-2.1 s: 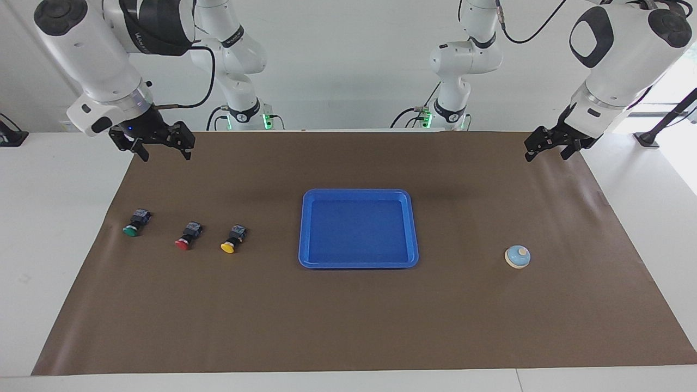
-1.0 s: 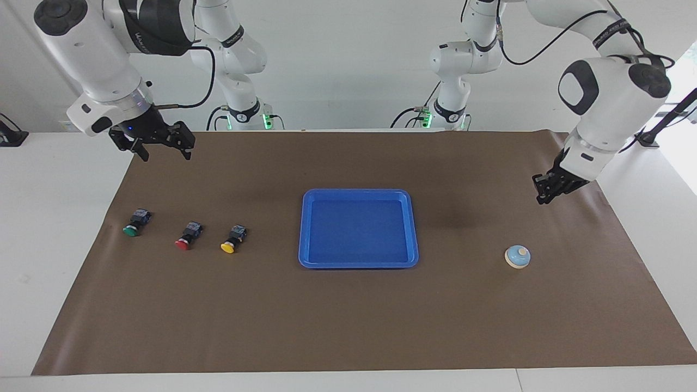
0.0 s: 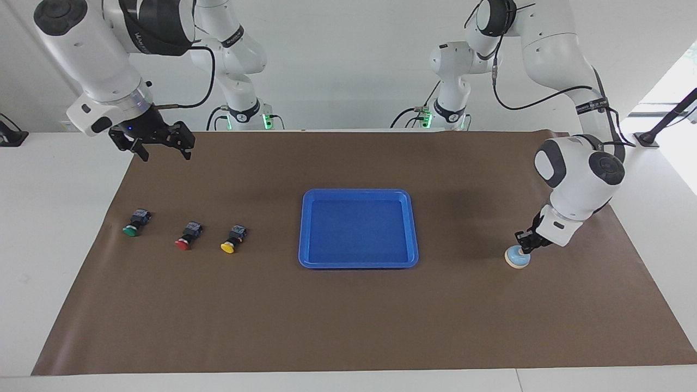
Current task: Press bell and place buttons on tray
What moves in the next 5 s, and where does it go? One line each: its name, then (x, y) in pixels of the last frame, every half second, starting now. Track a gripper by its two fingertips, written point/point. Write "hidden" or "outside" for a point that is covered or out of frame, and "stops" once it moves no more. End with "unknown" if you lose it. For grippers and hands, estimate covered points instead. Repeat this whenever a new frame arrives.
left gripper: (146, 161)/(188, 159) (146, 161)/(188, 159) (146, 161)/(188, 159) (146, 161)/(188, 159) (146, 161)/(188, 159) (146, 161)/(188, 159) (147, 159)/(190, 157) (160, 164)/(201, 163) (180, 174)/(218, 175) (200, 198)/(234, 201) (220, 222)/(249, 227)
right gripper: (521, 254)/(525, 254) (520, 254)/(524, 254) (525, 244)/(531, 244) (541, 180)/(567, 178) (539, 162)/(576, 159) (538, 160)/(574, 158) (537, 158)/(573, 156) (535, 156)/(570, 153) stops

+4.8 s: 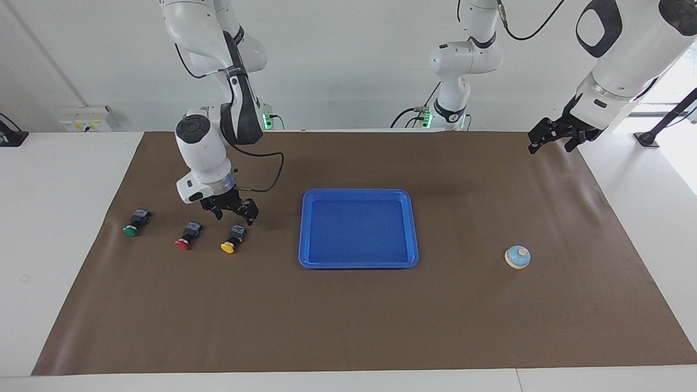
yellow push button: (234, 238) (234, 238) (234, 238) (236, 238) (249, 233) (312, 220) (325, 225) stops
left gripper: (219, 219)/(249, 224) (221, 227)/(248, 234) (229, 236)/(243, 239) (232, 236)/(243, 239) (243, 231)/(255, 233) (307, 218)/(319, 220) (320, 223)/(332, 225) (318, 224)/(330, 225) (297, 220)/(325, 227) (264, 216)/(295, 227) (188, 223)/(220, 233)

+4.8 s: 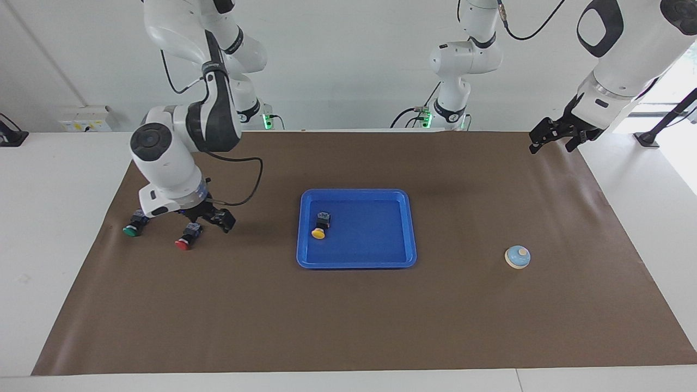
red push button: (188, 235) (188, 235) (188, 235) (188, 236) (199, 235) (236, 231) (317, 220) (343, 225) (348, 225) stops
left gripper: (194, 222)/(227, 232) (176, 226)/(206, 235) (172, 229)/(200, 237) (180, 231)/(199, 237) (194, 232)/(206, 235) (231, 228)/(243, 231) (312, 217)/(324, 220) (338, 223)/(350, 225) (342, 224)/(354, 225) (338, 222)/(360, 225) (304, 218)/(337, 226)

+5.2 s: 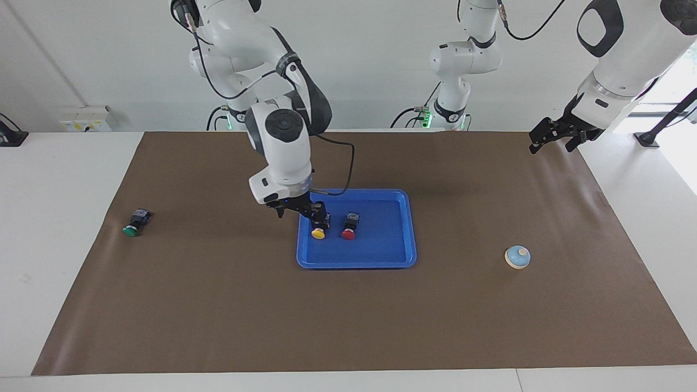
green push button: (136, 222) (136, 222) (136, 222) (136, 222) (136, 222) (136, 222) (135, 223) (154, 224) (239, 223) (320, 217) (361, 220)
left gripper: (281, 217)/(316, 226) (196, 215)/(230, 225) (124, 218)/(157, 226) (108, 218)/(139, 226) (116, 219)/(143, 226) (119, 219)/(143, 226) (129, 220)/(142, 225) (148, 222)/(161, 225) (233, 221)/(246, 224) (314, 215)/(327, 217) (356, 219)/(368, 221)

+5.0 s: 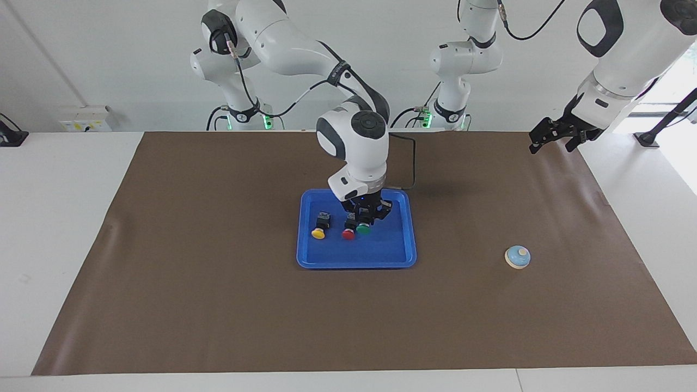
green push button: (364, 220) (375, 220) stops
left gripper: (358, 219)/(370, 221) (370, 219)/(382, 221) (368, 220)/(388, 223) (329, 223)/(359, 232) (250, 220)/(286, 228) (181, 191)/(222, 193) (157, 151)/(200, 152) stops
right gripper: (533, 154)/(568, 151) (533, 154)/(568, 151) (533, 154)/(568, 151) (533, 154)/(568, 151) (533, 154)/(568, 151) (533, 154)/(569, 152) (537, 161)/(567, 159) (545, 195)/(553, 194) (536, 238)/(541, 238) (533, 247)/(537, 247) (521, 255)/(526, 255)

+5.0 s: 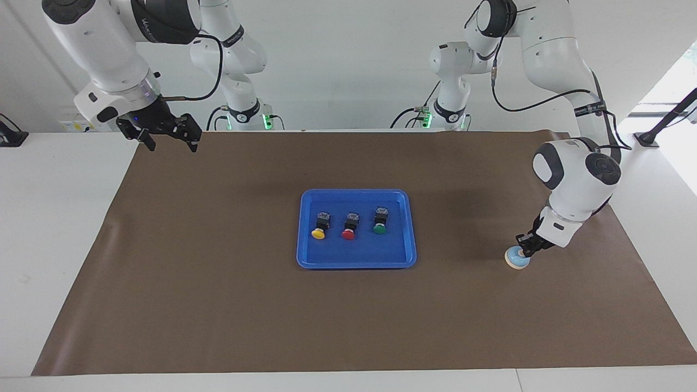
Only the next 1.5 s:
right gripper: (521, 256)/(525, 256) (522, 252)/(528, 251) (538, 208)/(563, 206) (539, 161)/(575, 158)

